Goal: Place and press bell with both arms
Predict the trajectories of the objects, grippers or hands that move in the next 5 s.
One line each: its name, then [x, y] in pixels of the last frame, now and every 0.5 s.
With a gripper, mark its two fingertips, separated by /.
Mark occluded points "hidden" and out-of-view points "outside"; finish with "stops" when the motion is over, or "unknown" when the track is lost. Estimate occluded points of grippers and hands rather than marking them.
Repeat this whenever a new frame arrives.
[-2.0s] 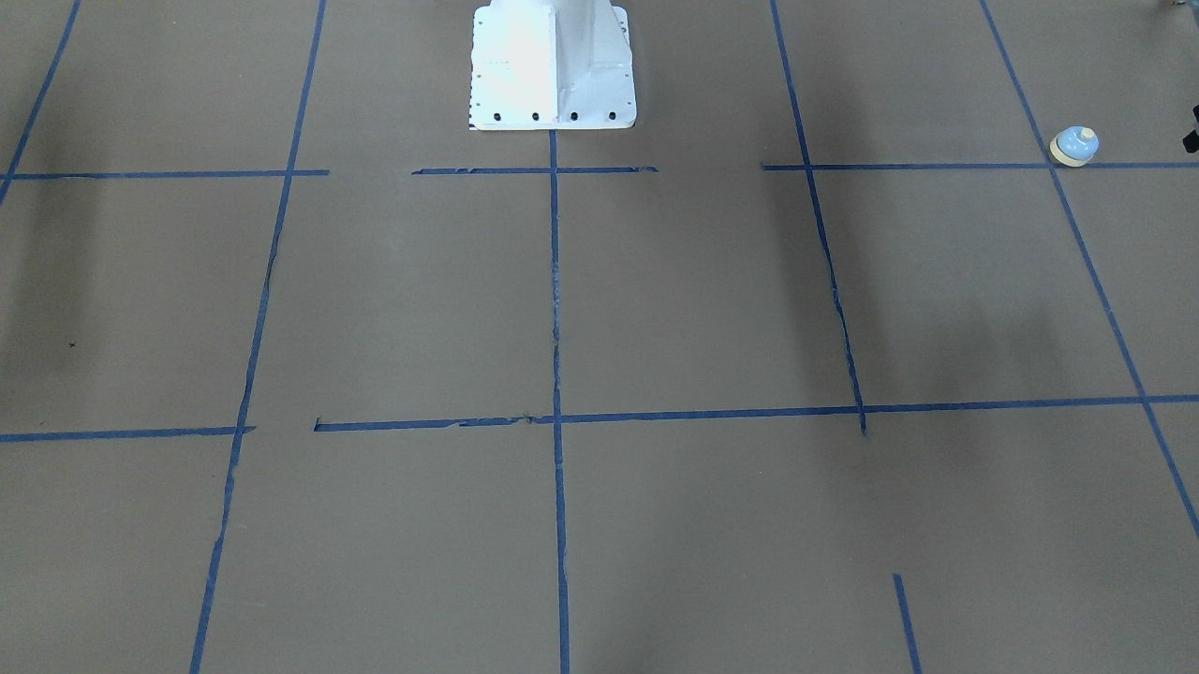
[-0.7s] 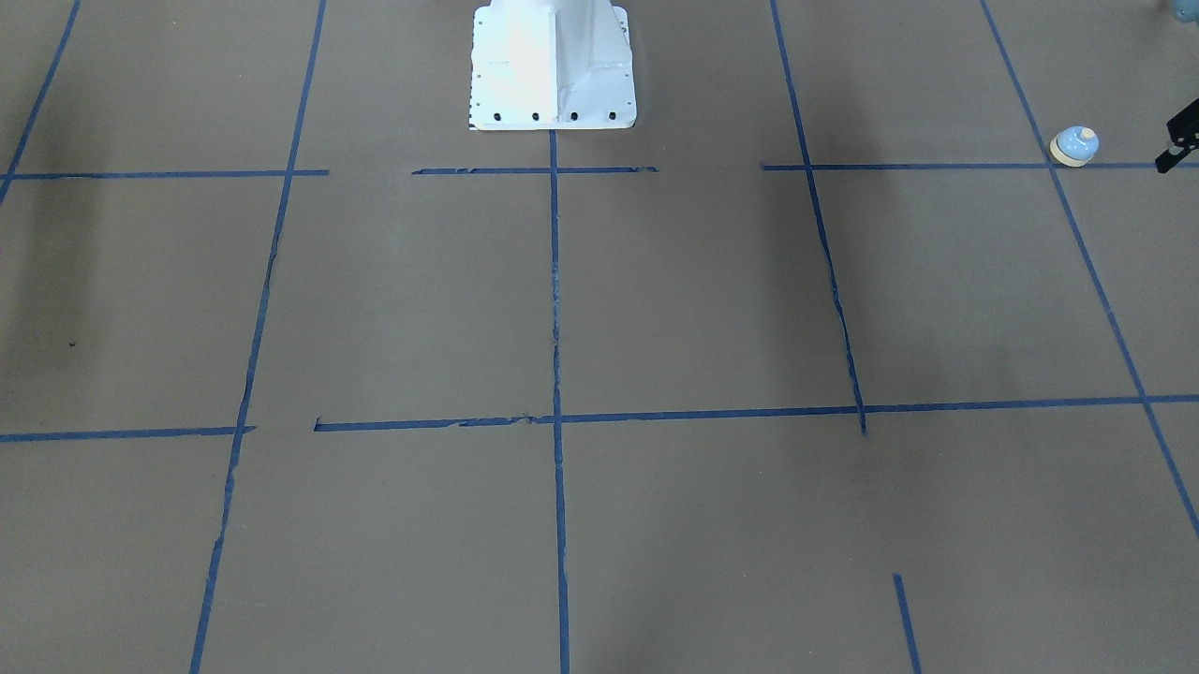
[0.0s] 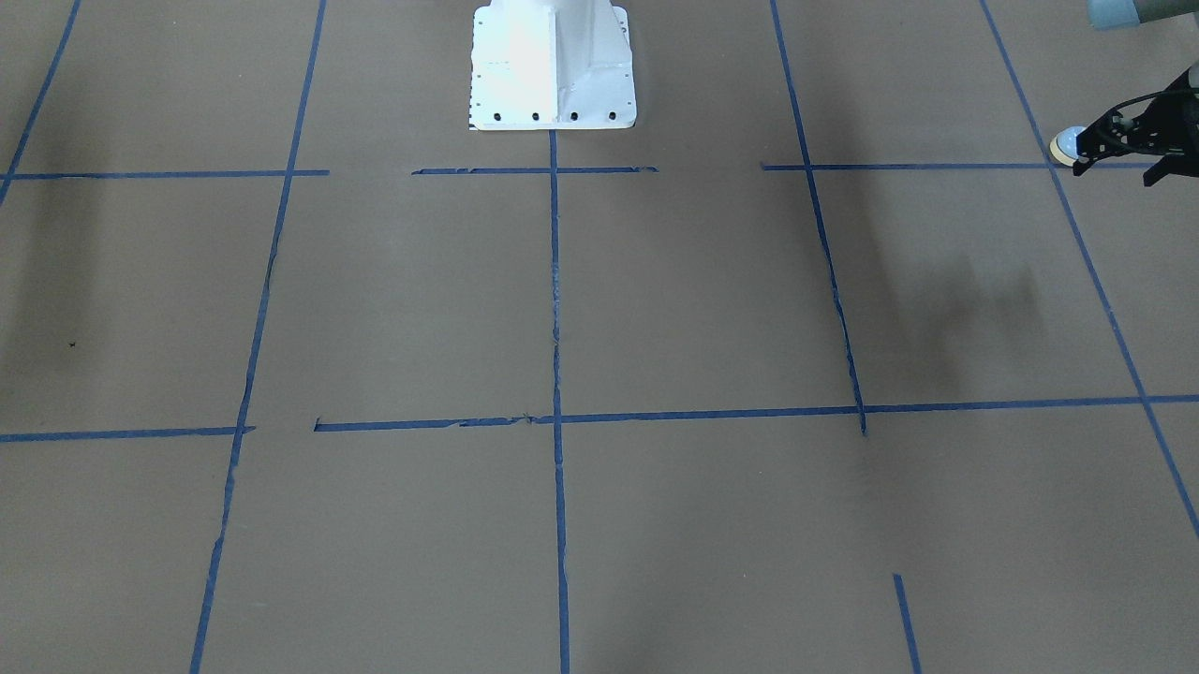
light blue bell: [1073, 146] [1073, 146] [1073, 146] [1073, 146] [1073, 146] [1076, 154] [1079, 161] [1049, 216] [973, 267] [807, 309] [646, 357]
robot's left gripper: [1145, 180]/[1080, 171] [1121, 166]/[1061, 156] [1109, 159]/[1052, 148] [1108, 154]/[1052, 143] [1105, 152]/[1051, 140] [1094, 156]/[1055, 146] [1094, 170]/[1053, 158] [1086, 211]/[1042, 200] [1018, 280]/[971, 271] [830, 313]/[782, 310] [659, 360]/[611, 368]

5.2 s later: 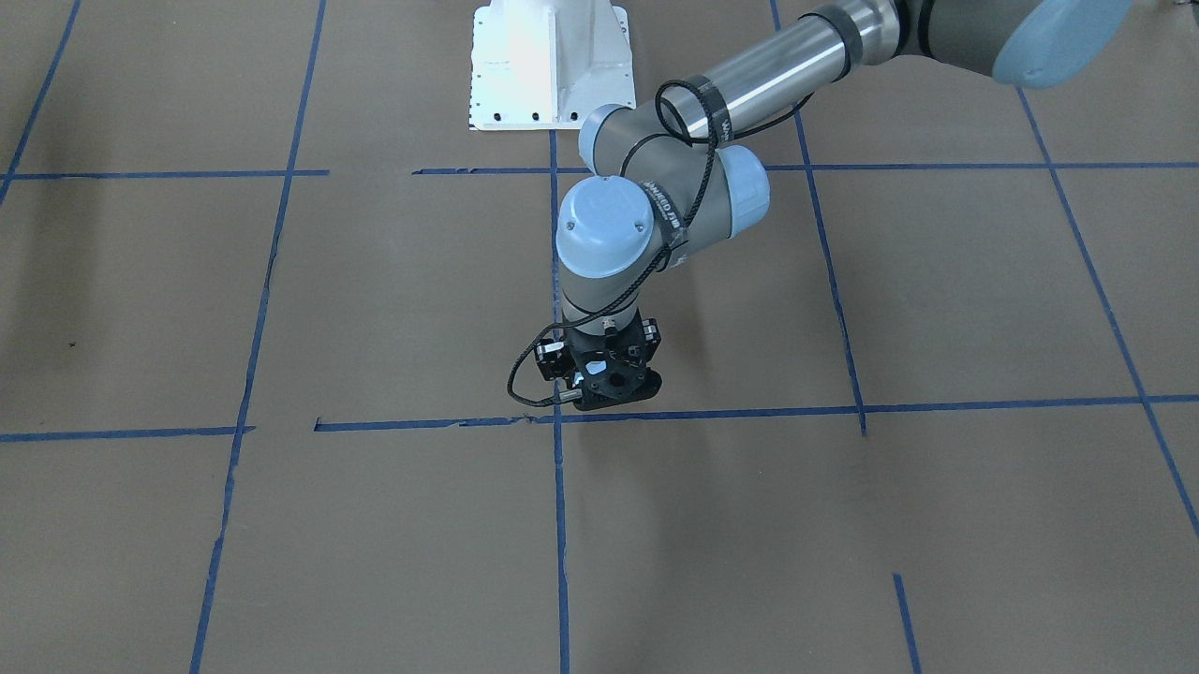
light blue bell: [592, 373] [582, 381] [572, 390] [562, 399] [562, 399] [562, 399] [562, 399] [562, 399] [562, 399] hidden hidden
robot's left gripper: [626, 373]/[578, 382] [589, 387]/[543, 396] [589, 378]/[523, 389] [634, 366]/[564, 374] [788, 336]/[714, 336] [939, 292]/[860, 285] [987, 282]/[908, 278] stops
robot's right gripper: outside outside outside outside outside [241, 305]/[158, 326] [437, 289]/[360, 306] [558, 334]/[511, 340] [568, 383]/[568, 383] [566, 400]/[566, 400] [564, 402]/[564, 402]

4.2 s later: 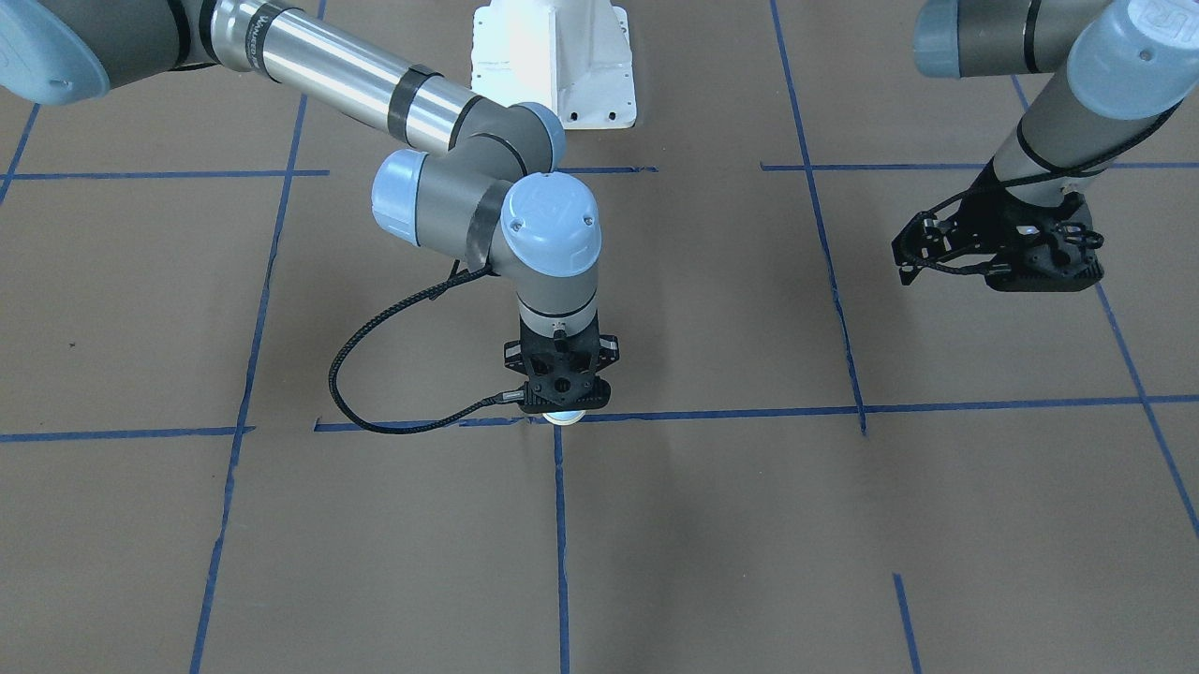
robot's left gripper: [986, 279]/[908, 280] [983, 279]/[906, 280] [983, 279]/[906, 280] [982, 278]/[905, 280] [994, 276]/[917, 274] [1100, 269]/[1020, 260] outside/[1164, 247] outside outside outside outside
robot's right gripper: [569, 392]/[569, 392] [565, 402]/[565, 402] [565, 402]/[565, 402] [586, 405]/[567, 407] [506, 427]/[426, 434] [308, 406]/[222, 426] [114, 365]/[26, 395] outside outside outside outside

